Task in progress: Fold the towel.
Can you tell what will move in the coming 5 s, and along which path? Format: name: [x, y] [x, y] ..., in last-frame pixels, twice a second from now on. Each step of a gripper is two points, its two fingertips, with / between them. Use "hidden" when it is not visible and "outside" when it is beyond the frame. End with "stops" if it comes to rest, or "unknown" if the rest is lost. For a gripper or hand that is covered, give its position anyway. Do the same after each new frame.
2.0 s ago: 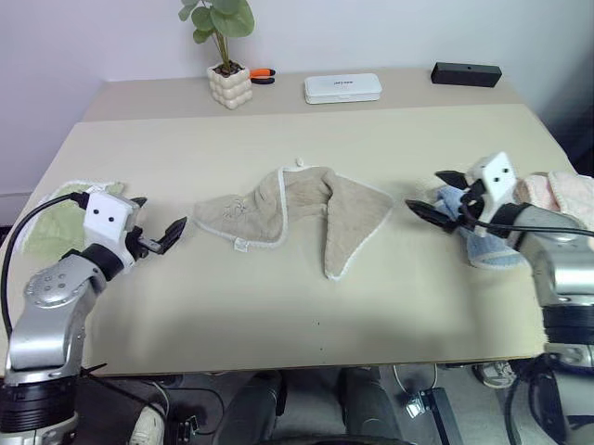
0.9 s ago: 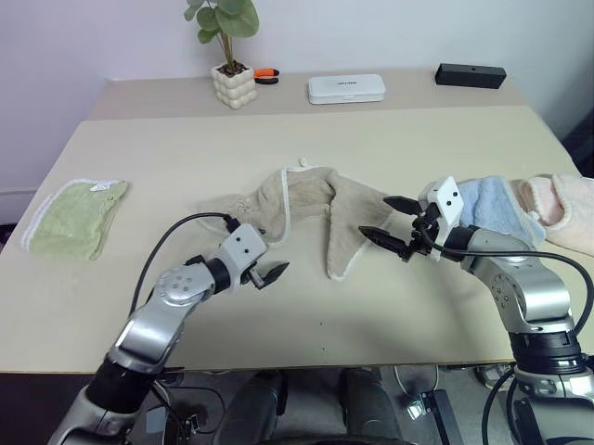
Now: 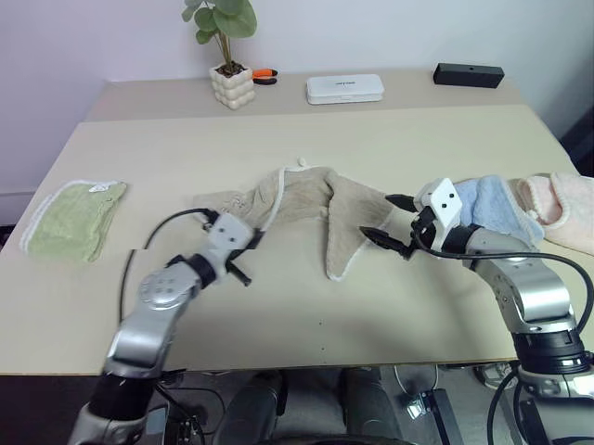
beige towel: [297, 211] [291, 215] [289, 214] [288, 180] [270, 159] [281, 237] [273, 224] [265, 210] [267, 224] [272, 236] [277, 237]
left gripper: [260, 231]/[265, 233] [213, 246]/[218, 248] [208, 240]/[212, 244] [174, 125]/[177, 129] [137, 149]/[142, 151] [144, 264]/[148, 267] [130, 242]/[134, 246] [115, 221]/[119, 224] [112, 231]/[117, 233] [133, 212]/[138, 214] [183, 215]/[192, 226]
right gripper: [385, 197]/[359, 227] [390, 184]/[362, 202] [376, 187]/[372, 190] [404, 125]/[402, 130] [398, 141]/[395, 147] [401, 243]/[398, 252] [404, 220]/[401, 228] [406, 197]/[403, 205] [416, 202]/[412, 211] [402, 206]/[399, 214] [406, 226]/[395, 233]

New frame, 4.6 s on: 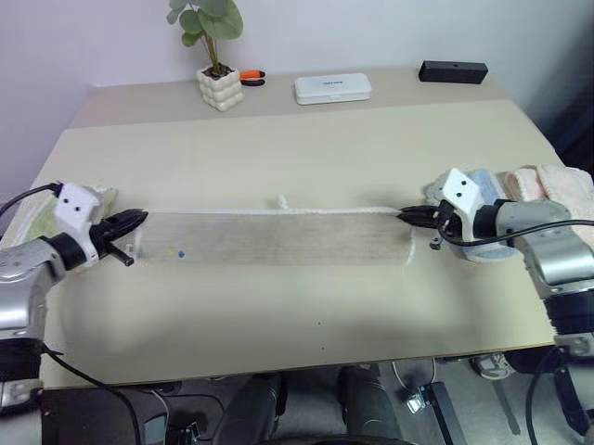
beige towel: [276, 237] [277, 237] [279, 236] [280, 235] [286, 234] [295, 235] [298, 240] stops
left gripper: [144, 210]/[148, 213] [189, 216]/[199, 228] [234, 222]/[249, 244] [278, 229]/[295, 260] [298, 239]/[314, 271] [292, 240]/[309, 271] [286, 239]/[304, 268] [277, 239]/[298, 266] [250, 232]/[274, 253] [230, 243]/[243, 256] [215, 250]/[219, 256]
right gripper: [399, 210]/[396, 216] [407, 229]/[395, 235] [415, 248]/[394, 254] [410, 256]/[390, 263] [390, 232]/[391, 240] [391, 230]/[392, 236] [351, 232]/[346, 238] [340, 231]/[329, 245] [335, 236]/[331, 241] [321, 219]/[312, 248] [309, 206]/[297, 254]

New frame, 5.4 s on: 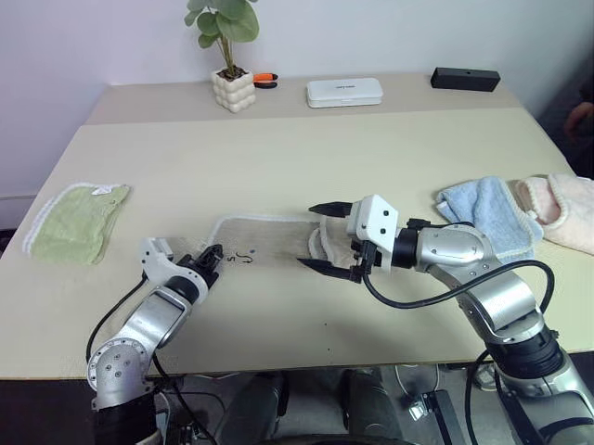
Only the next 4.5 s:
beige towel: [300, 241] [224, 225] [257, 235] [264, 238] [262, 240] [262, 240] [259, 240] [326, 180] [443, 156] [489, 204]
left gripper: [219, 245]/[222, 251] [147, 184]/[150, 189] [268, 228]/[272, 231] [234, 202]/[247, 205] [243, 225]/[251, 229] [220, 239]/[226, 243] [227, 247]/[233, 252] [241, 245]/[246, 250] [264, 241]/[269, 247] [280, 243]/[285, 249]
right gripper: [308, 209]/[296, 259] [336, 203]/[322, 248] [337, 205]/[323, 250] [333, 207]/[324, 231] [297, 230]/[292, 237] [317, 227]/[294, 242] [285, 241]/[281, 249] [342, 176]/[344, 182] [464, 155]/[464, 164] [537, 199]/[534, 211]

